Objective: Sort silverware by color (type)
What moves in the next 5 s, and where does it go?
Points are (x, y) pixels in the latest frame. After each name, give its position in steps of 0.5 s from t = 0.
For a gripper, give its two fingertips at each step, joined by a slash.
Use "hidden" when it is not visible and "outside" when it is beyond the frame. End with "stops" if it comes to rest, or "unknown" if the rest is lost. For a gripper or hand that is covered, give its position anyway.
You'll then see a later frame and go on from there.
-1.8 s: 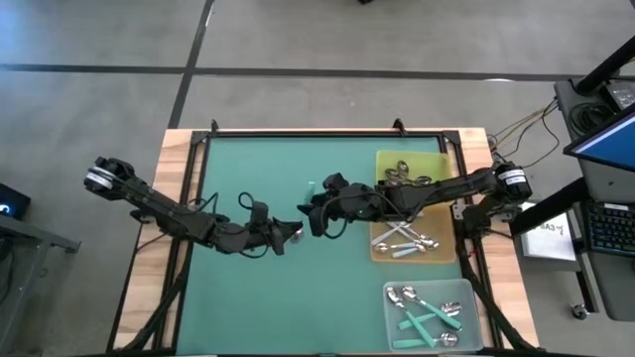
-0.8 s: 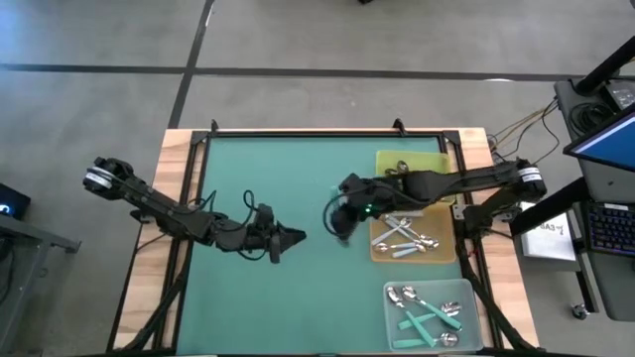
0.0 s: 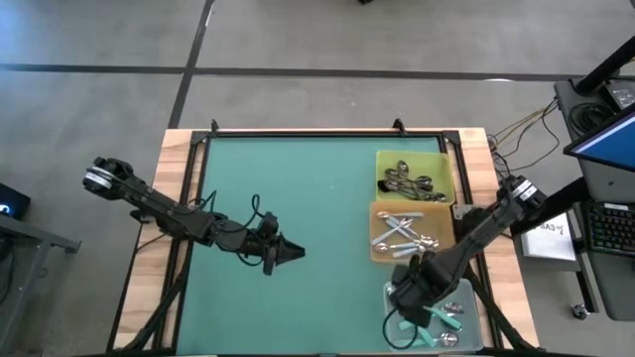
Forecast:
spoon with mint-green handle: (432, 308) (426, 322) stops
robot's left gripper: (305, 251)/(305, 253) (304, 250)/(304, 253) (297, 252)/(297, 255) (288, 235)/(288, 239) (267, 198)/(269, 202) (245, 179)/(247, 183) (247, 180)/(249, 184) (262, 176)/(264, 180) (248, 158)/(251, 161) (241, 149)/(244, 150) (240, 152)/(243, 153)
robot's right gripper: (423, 296)/(424, 294) (431, 308)/(432, 294) (421, 271)/(421, 257) (406, 217)/(409, 208) (404, 201)/(409, 195) (402, 184)/(407, 179) (409, 174)/(417, 171) stops

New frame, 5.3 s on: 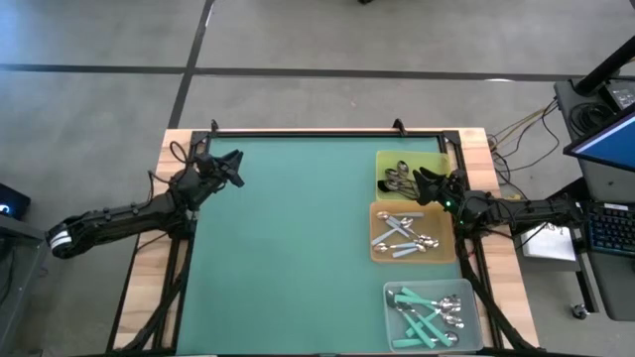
robot's left gripper: (240, 151)/(242, 152) (235, 149)/(237, 150) (228, 145)/(231, 146) (232, 147)/(234, 148) (235, 149)/(237, 150) (237, 150)/(240, 152) (239, 152)/(242, 153) (241, 154)/(244, 155) (242, 156)/(245, 157) (244, 159)/(247, 160) (245, 162)/(248, 163)

